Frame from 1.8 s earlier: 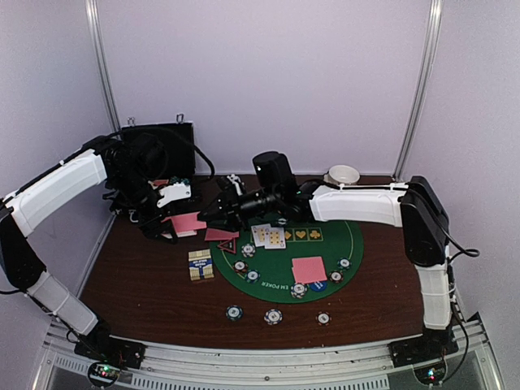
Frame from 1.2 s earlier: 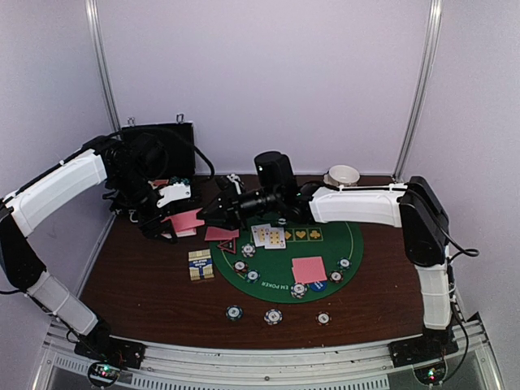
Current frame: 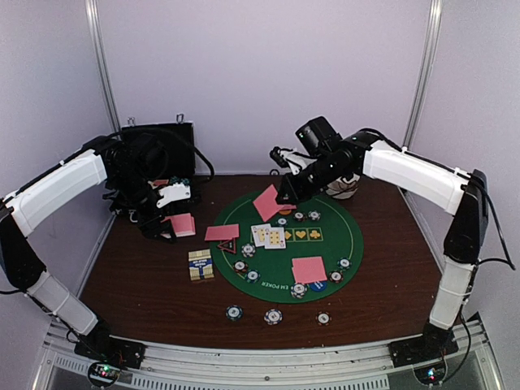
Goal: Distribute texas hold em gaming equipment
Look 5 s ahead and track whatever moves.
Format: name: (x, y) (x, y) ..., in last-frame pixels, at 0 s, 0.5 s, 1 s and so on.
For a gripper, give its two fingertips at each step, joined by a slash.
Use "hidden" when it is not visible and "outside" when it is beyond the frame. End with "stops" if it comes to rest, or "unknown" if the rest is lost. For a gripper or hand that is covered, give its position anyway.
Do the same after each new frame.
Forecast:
red-backed queen card: (269, 202) (275, 210) hidden hidden hidden (288, 238) stops
robot's right gripper: (277, 202)/(277, 202) (293, 227)/(293, 227) (290, 246)/(291, 232) (290, 234)/(299, 204) (276, 191)/(308, 179) (221, 216)/(245, 229) (192, 222)/(211, 242) (176, 216)/(191, 237) (173, 223)/(186, 241) (183, 219)/(193, 233) (192, 217)/(198, 225)

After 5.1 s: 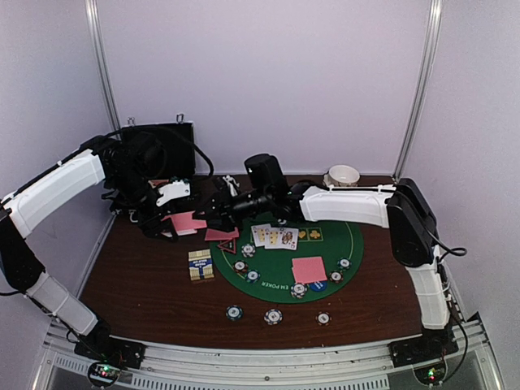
red-backed playing card: (188, 221) (188, 219) (196, 216) (271, 192) (283, 206) (295, 220) (306, 234) stops
robot's right gripper: (195, 217)/(200, 224) (200, 215)/(201, 217) (209, 212)/(209, 212) (284, 191)/(284, 191) (312, 213)/(312, 213) (316, 225)/(316, 225) (318, 224)/(328, 230) (248, 203)/(269, 216) (194, 220)/(214, 238) (180, 221)/(197, 240) (184, 220)/(195, 235)

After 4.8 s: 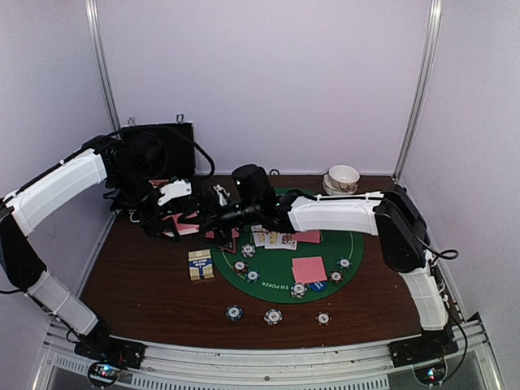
deck of red-backed cards: (181, 224) (181, 224) (181, 225) (180, 227) (179, 227) (178, 230) (177, 232) (176, 234) (173, 242) (166, 261) (168, 270)
red-backed playing card: (183, 222) (188, 222) (189, 221) (190, 220) (219, 220) (278, 226) (305, 232) (308, 240) (310, 245) stops
robot's left gripper: (177, 221)/(178, 240) (177, 221)/(178, 240) (176, 222)/(177, 241) (174, 223)/(176, 242) (174, 223)/(176, 242) (173, 225)/(175, 244) (170, 229)/(172, 248) (169, 229)/(172, 248) (168, 234)/(170, 252) (158, 255)/(160, 273) (164, 264)/(166, 282)
robot's right gripper: (180, 220)/(193, 237) (193, 218)/(201, 229) (198, 217)/(201, 223) (199, 220)/(199, 220) (238, 207)/(238, 207) (306, 212)/(306, 212) (311, 234)/(311, 234) (317, 242)/(317, 242) (320, 243)/(325, 245) (319, 216)/(345, 223) (327, 196)/(353, 206)

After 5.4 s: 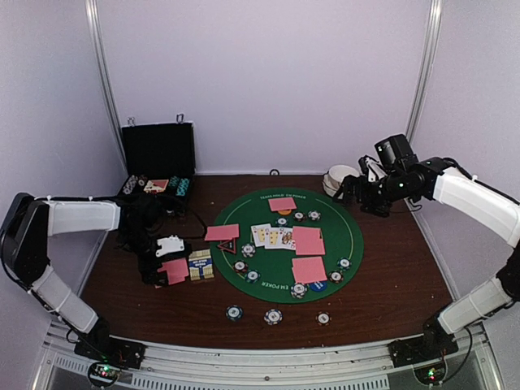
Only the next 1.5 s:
robot's left gripper: (163, 258)/(166, 284) (140, 213)/(158, 231) (142, 227)/(164, 237) (135, 224)/(159, 232)
robot's right gripper: (333, 199)/(360, 209) (385, 200)/(417, 205) (407, 224)/(438, 227) (391, 220)/(419, 221)

